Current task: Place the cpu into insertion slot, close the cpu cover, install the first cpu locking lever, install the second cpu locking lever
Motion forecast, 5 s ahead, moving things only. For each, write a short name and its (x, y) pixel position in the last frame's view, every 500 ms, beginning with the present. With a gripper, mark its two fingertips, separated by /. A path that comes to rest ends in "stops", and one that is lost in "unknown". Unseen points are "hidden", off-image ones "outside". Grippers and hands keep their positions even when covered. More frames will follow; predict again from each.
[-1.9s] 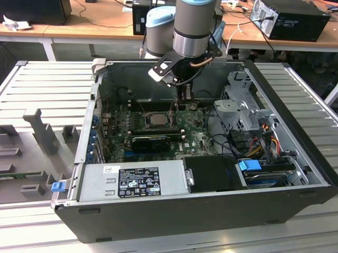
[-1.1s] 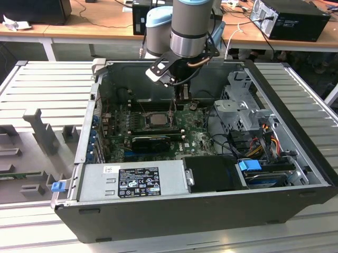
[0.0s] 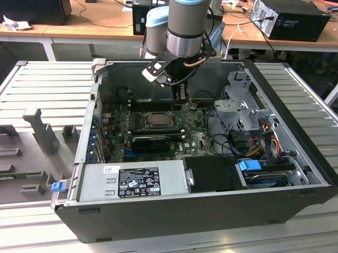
gripper: (176, 110)/(176, 110) (175, 110)/(174, 110) (170, 114)/(170, 114) (163, 115)/(163, 114) (161, 115)/(161, 114) (160, 115)/(160, 114) (159, 115)/(159, 114) (160, 112)/(160, 112) (160, 110)/(160, 109) (160, 106)/(160, 106) (160, 102)/(160, 102)

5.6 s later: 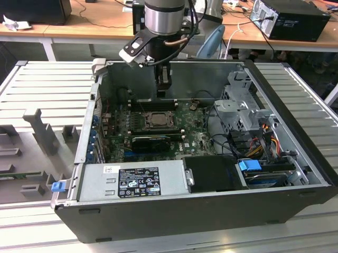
gripper: (160, 97)/(160, 97) (161, 94)/(161, 93) (161, 88)/(161, 88) stops

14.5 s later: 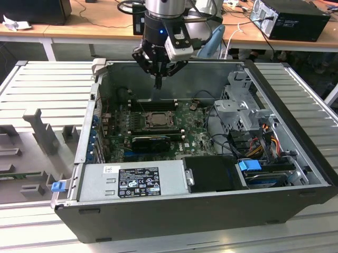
gripper: (158, 88)/(158, 88) (158, 88)/(158, 88) (158, 88)/(158, 88) (158, 88)/(158, 88) (158, 88)/(158, 88) (157, 89)/(157, 89) (156, 91)/(155, 91) (149, 94)/(149, 94) (146, 98)/(146, 98) (132, 103)/(132, 103) (130, 102)/(130, 102)

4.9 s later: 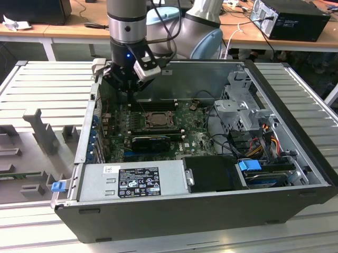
gripper: (131, 103)/(130, 103) (130, 102)/(130, 102) (130, 101)/(130, 101) (131, 101)/(130, 101) (132, 101)/(132, 101) (136, 101)/(136, 101) (138, 101)/(138, 101) (140, 101)/(139, 101) (141, 101)/(141, 101) stops

